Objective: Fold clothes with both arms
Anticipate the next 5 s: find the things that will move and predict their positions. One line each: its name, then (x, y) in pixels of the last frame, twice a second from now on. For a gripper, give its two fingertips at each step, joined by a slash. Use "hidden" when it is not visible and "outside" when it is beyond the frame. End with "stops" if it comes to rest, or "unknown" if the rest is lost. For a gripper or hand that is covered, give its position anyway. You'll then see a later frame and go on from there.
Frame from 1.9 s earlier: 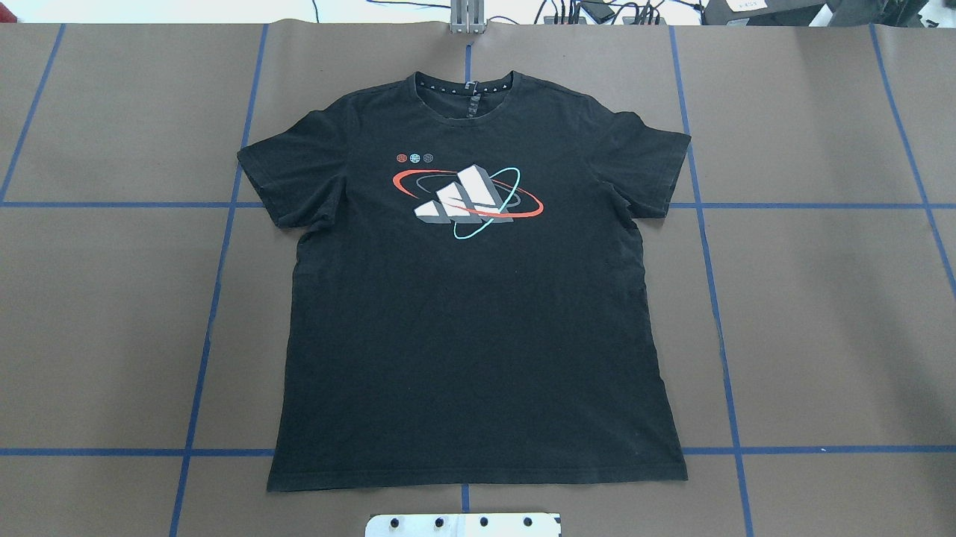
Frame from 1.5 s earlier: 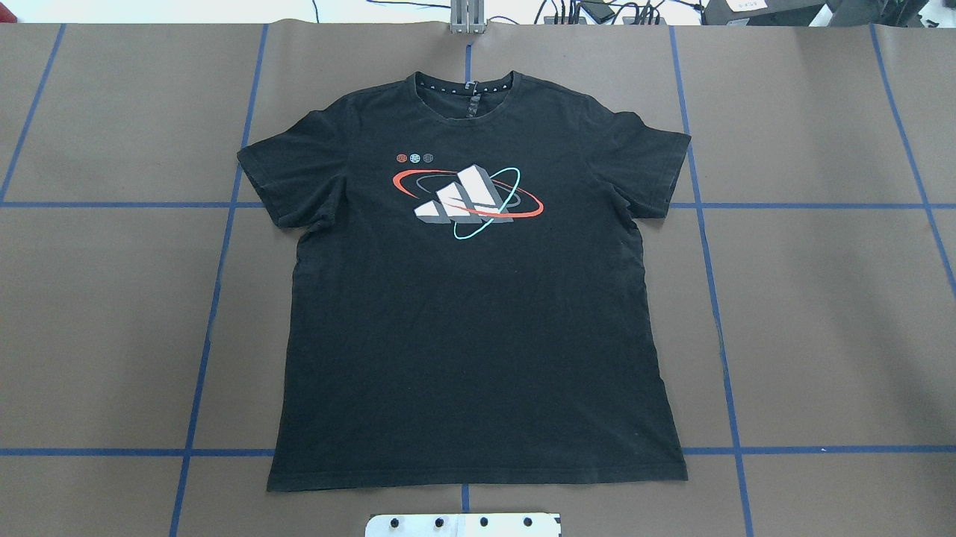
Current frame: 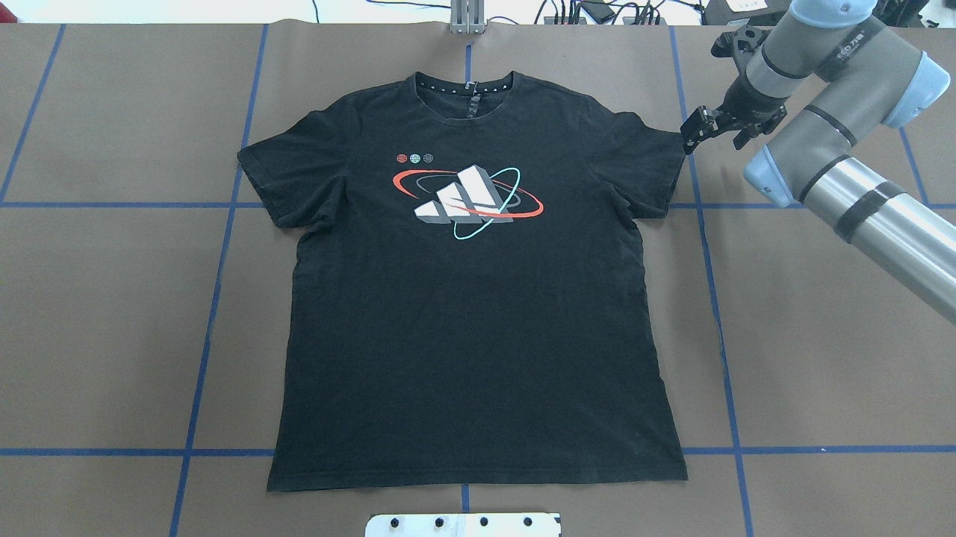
robot's left gripper: outside outside outside outside outside outside outside outside outside (111, 134)/(152, 146) (172, 132)/(210, 146)
robot's right gripper: (680, 146)/(726, 141) (669, 139)/(710, 133) (672, 143)/(704, 140) (683, 142)/(683, 142) (680, 135)/(680, 135) (666, 125)/(666, 125) (583, 147)/(584, 147) (544, 165)/(544, 165) (521, 164)/(528, 165) (494, 164)/(540, 176) (537, 197)/(587, 210)

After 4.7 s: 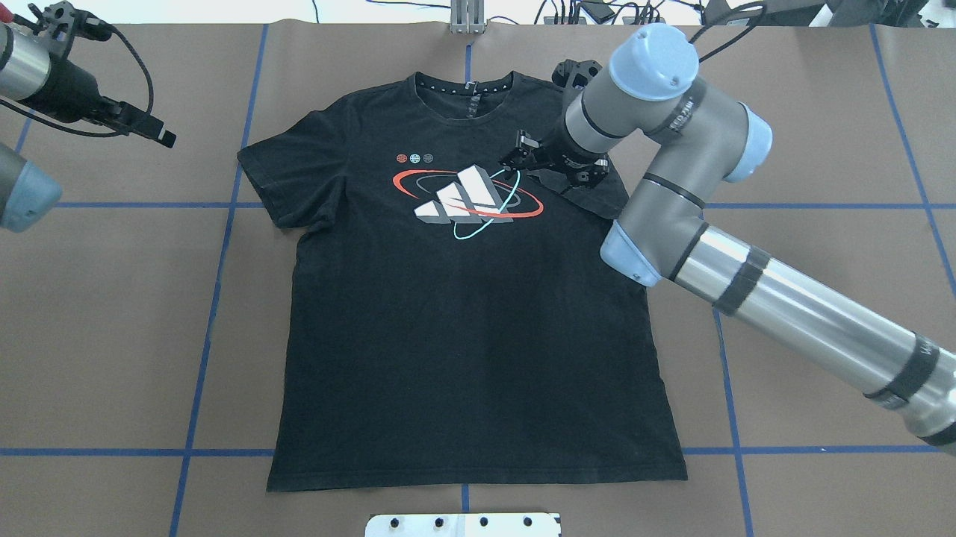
robot's left gripper: (132, 132)/(172, 144) (186, 134)/(222, 148) (211, 137)/(238, 147) (227, 142)/(249, 151) (236, 151)/(255, 158) (240, 155)/(251, 159) (256, 146)/(257, 147) (329, 144)/(330, 144) (373, 128)/(373, 128) (372, 129)/(392, 128) (360, 136)/(404, 127)
robot's right gripper: (506, 175)/(556, 188) (545, 202)/(595, 215) (548, 204)/(598, 217) (548, 205)/(598, 217) (548, 207)/(598, 219) (547, 207)/(597, 220) (546, 207)/(596, 219) (547, 208)/(597, 220) (548, 210)/(598, 222) (552, 209)/(602, 222) (575, 270)/(624, 291)

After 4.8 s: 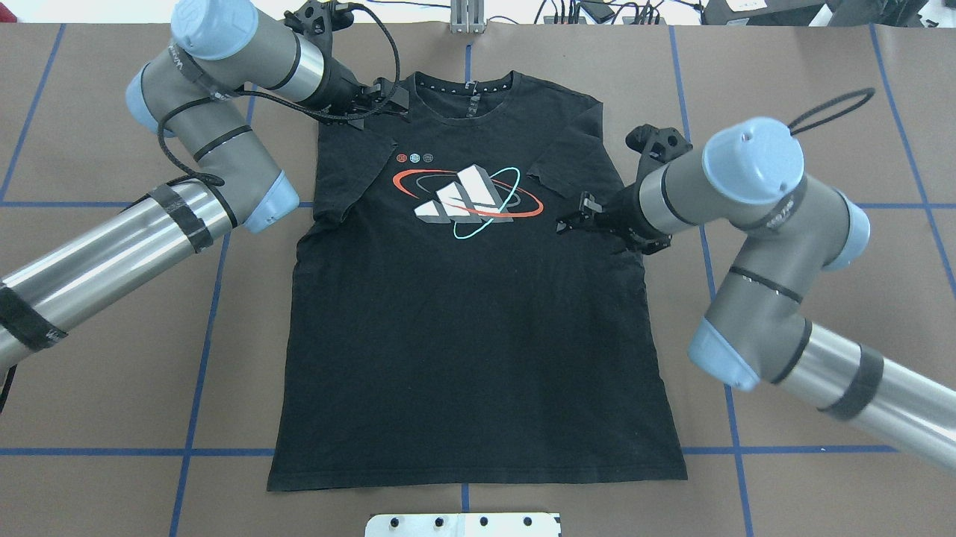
robot's left gripper: (368, 126)/(409, 120) (348, 152)/(391, 142) (338, 159)/(381, 148) (329, 165)/(372, 154) (328, 166)/(371, 155) (328, 166)/(370, 156) (325, 169)/(368, 159) (324, 172)/(367, 162) (319, 175)/(362, 164) (317, 254)/(356, 230) (308, 361)/(353, 335)
robot's right gripper: (561, 231)/(610, 249) (615, 339)/(664, 363) (627, 417)/(678, 445) (649, 437)/(701, 464) (651, 447)/(703, 473) (652, 450)/(702, 474) (655, 455)/(695, 475) (670, 466)/(678, 470) (680, 470)/(681, 471) stops

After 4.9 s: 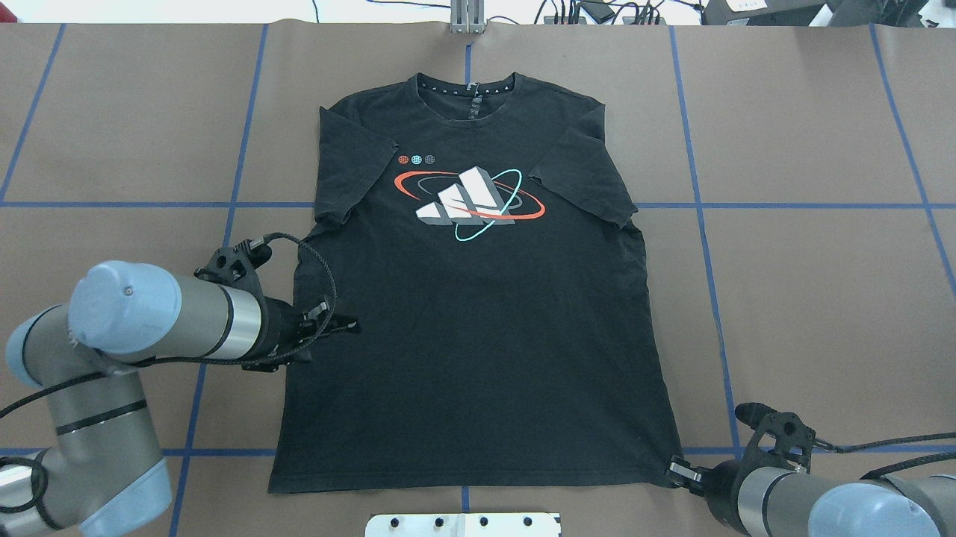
black printed t-shirt: (472, 295) (472, 295) (472, 295) (472, 295) (472, 295) (472, 295) (472, 295) (473, 295) (477, 288) (481, 282) (475, 236)
robot's left gripper: (313, 350)/(357, 324) (272, 424)/(320, 398) (260, 471)/(307, 445) (261, 495)/(304, 469) (262, 503)/(300, 480) (268, 502)/(296, 484) (266, 496)/(266, 496) (274, 496)/(274, 496) (277, 473)/(277, 473) (279, 364)/(279, 364) (290, 240)/(290, 240)
robot's right gripper: (677, 476)/(678, 477) (676, 476)/(678, 476) (676, 475)/(678, 476) (675, 475)/(677, 476) (676, 475)/(677, 476) (675, 475)/(677, 475) (675, 474)/(676, 475) (674, 474)/(675, 475) (690, 479)/(692, 480) (696, 427)/(697, 428) (666, 296)/(668, 297)

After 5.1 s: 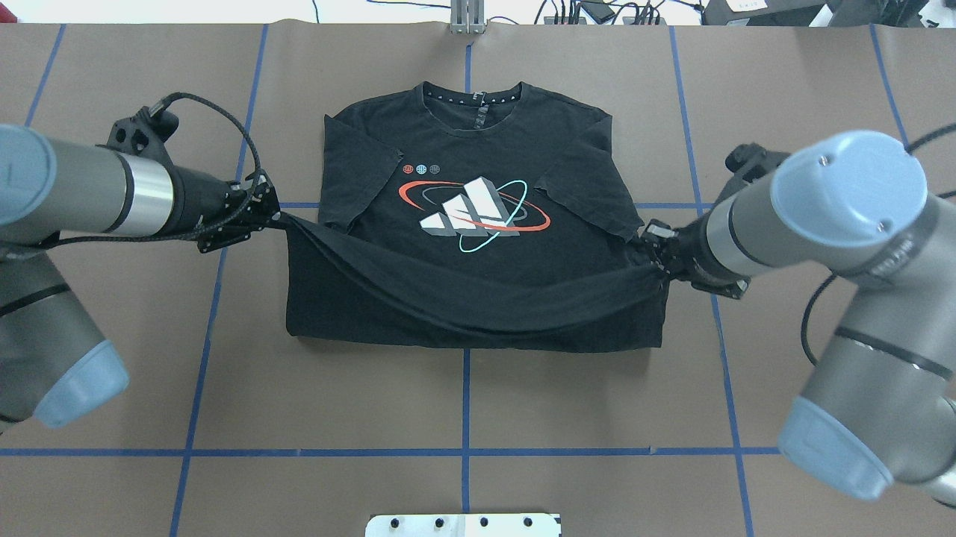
black printed t-shirt: (474, 228) (472, 212) (470, 199) (467, 194) (466, 190) (468, 191) (468, 191) (468, 191) (468, 191) (468, 191) (487, 209)
robot's left gripper: (288, 223)/(288, 223) (287, 150)/(287, 150) (281, 122)/(281, 122) (295, 108)/(295, 108) (297, 104)/(297, 104) (290, 111)/(306, 99) (279, 115)/(313, 89) (281, 110)/(316, 83) (281, 104)/(315, 76) stops
robot's right gripper: (663, 277)/(665, 278) (672, 184)/(673, 185) (655, 152)/(656, 153) (641, 148)/(642, 148) (630, 148)/(631, 148) (615, 139)/(627, 146) (602, 159)/(643, 185) (598, 236)/(644, 264) (605, 259)/(645, 282) (618, 268)/(635, 277) (658, 294)/(658, 295)

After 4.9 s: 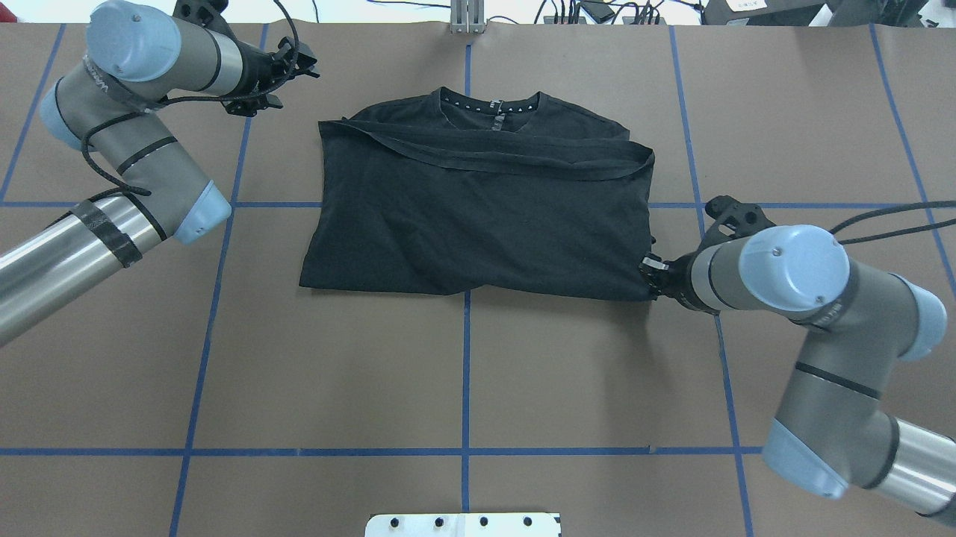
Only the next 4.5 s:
black printed t-shirt: (482, 201) (525, 271) (556, 338) (558, 346) (560, 354) stops
robot's left gripper: (282, 102)/(316, 74) (291, 104)/(325, 76) (279, 140)/(313, 114) (301, 261)/(336, 240) (321, 306)/(352, 289) (327, 310)/(355, 295) (336, 309)/(362, 295) (338, 308)/(359, 297) (346, 305)/(353, 302) (347, 303)/(349, 303)
robot's right gripper: (653, 288)/(653, 289) (659, 428)/(660, 428) outside outside stops

